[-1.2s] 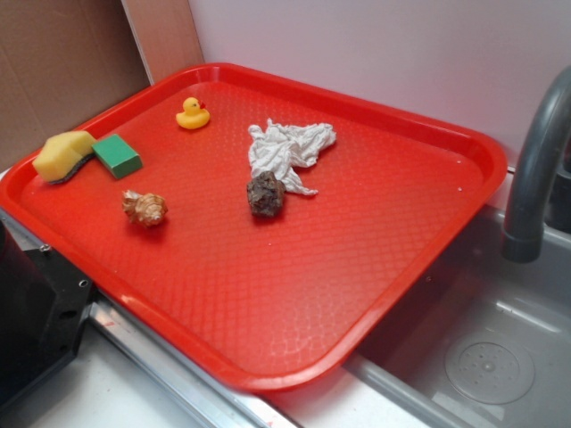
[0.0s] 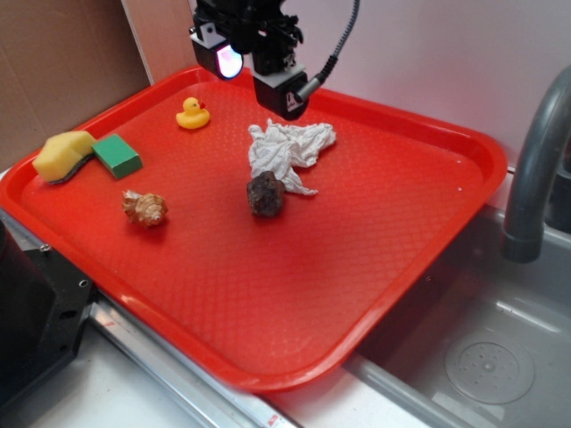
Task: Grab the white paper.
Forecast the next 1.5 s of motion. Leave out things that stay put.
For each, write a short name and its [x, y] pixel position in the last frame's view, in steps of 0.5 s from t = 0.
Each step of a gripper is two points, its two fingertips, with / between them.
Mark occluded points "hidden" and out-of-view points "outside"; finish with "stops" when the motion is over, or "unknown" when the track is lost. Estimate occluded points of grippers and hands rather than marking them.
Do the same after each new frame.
robot's right gripper: [234, 77]/[286, 105] [243, 115]/[298, 138] [266, 158]/[324, 168] [273, 164]/[306, 171]

